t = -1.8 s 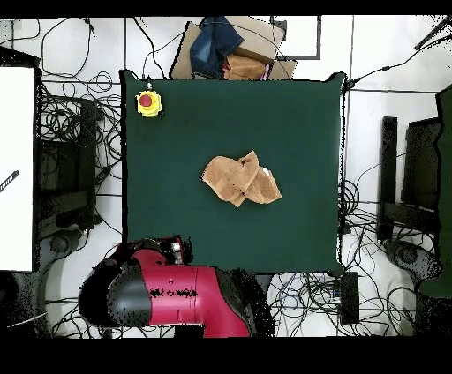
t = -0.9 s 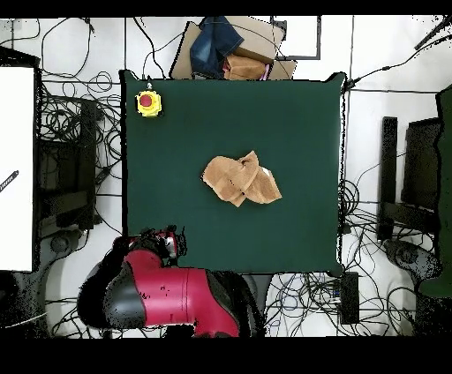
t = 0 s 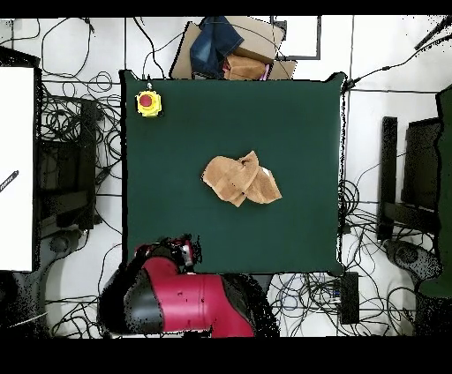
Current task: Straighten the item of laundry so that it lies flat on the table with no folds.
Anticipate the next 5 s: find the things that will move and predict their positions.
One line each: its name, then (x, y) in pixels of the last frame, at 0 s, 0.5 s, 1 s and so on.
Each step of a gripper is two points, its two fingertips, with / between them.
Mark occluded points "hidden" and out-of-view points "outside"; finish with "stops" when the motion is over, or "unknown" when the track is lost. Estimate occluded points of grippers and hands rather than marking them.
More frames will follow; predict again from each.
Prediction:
gripper: (169, 237)/(185, 234) (192, 245)/(208, 243) (189, 251)/(204, 248) (180, 248)/(193, 243) (184, 253)/(196, 249) (188, 258)/(200, 254) (190, 269)/(203, 264) (185, 270)/(198, 266) (177, 262)/(190, 258) (172, 240)/(185, 236) (167, 222)/(180, 218)

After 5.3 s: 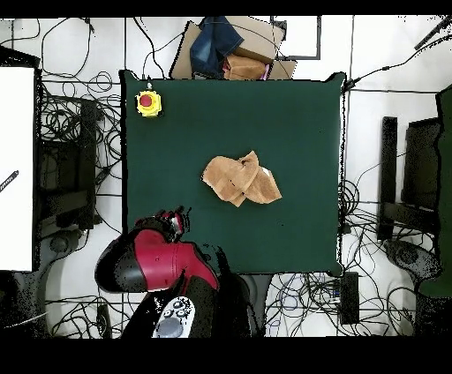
gripper: (167, 211)/(181, 207) (176, 195)/(189, 192) (215, 188)/(228, 186) (225, 191)/(237, 188) (215, 186)/(227, 183) (214, 180)/(226, 177) (220, 175)/(232, 172) (224, 173)/(236, 169) (224, 168)/(235, 163) (225, 166)/(236, 162) (227, 166)/(238, 161)

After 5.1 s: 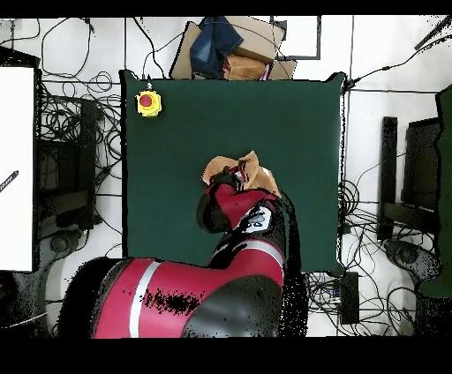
gripper: (228, 166)/(239, 162) (234, 166)/(245, 161) (240, 162)/(251, 157) (241, 163)/(251, 158) (239, 165)/(250, 160) (234, 168)/(244, 163) stops

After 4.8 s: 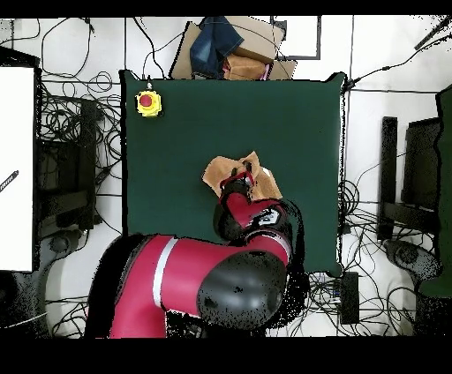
gripper: (235, 169)/(246, 164) (236, 169)/(246, 164) (237, 168)/(248, 163) (244, 168)/(255, 164) (246, 170)/(256, 166) (244, 171)/(255, 168) (244, 182)/(255, 178) (243, 183)/(254, 180) stops

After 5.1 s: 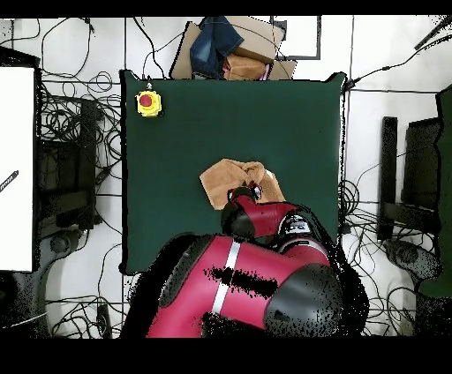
tan towel: (241, 185) (240, 185) (240, 185) (241, 189) (242, 197) (241, 206) (233, 222) (221, 229) (224, 209) (217, 208) (216, 212)
gripper: (245, 183)/(250, 181) (245, 182)/(246, 181) (244, 182)/(245, 182) (241, 192)/(242, 191) (239, 208)/(240, 208) (238, 222)/(239, 221) (234, 232)/(235, 232) (232, 236)/(233, 236) (231, 222)/(232, 222) (223, 219)/(224, 219) (221, 223)/(223, 223)

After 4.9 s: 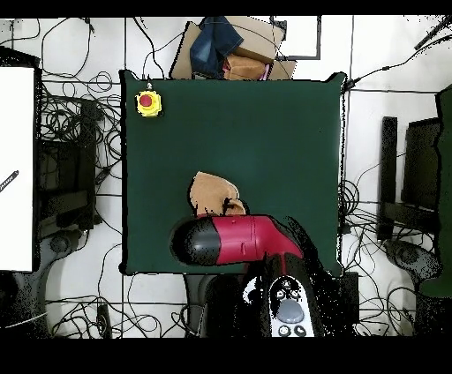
gripper: (221, 223)/(223, 223) (220, 224)/(221, 224) (220, 225)/(221, 224) (219, 224)/(222, 224) (213, 226)/(227, 222) (213, 226)/(227, 222) (209, 221)/(223, 217) (202, 215)/(214, 211) (206, 230)/(217, 225) (212, 233)/(223, 228) (223, 238)/(235, 234)

